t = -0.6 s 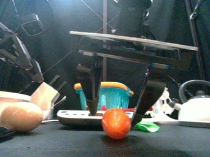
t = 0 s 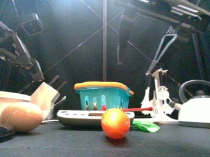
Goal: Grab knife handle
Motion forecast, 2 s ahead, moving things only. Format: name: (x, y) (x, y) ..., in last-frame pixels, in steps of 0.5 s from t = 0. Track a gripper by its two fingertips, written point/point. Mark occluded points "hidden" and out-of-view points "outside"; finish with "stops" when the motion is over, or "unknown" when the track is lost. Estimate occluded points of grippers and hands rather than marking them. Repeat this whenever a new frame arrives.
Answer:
robot's left gripper: (45, 77)/(32, 65) (45, 78)/(33, 64) (48, 74)/(36, 59) (49, 72)/(38, 57) (49, 73)/(38, 59)
robot's right gripper: (119, 59)/(150, 70) (128, 76)/(149, 88) (133, 79)/(147, 96) (129, 95)/(143, 110) (126, 103)/(141, 117)

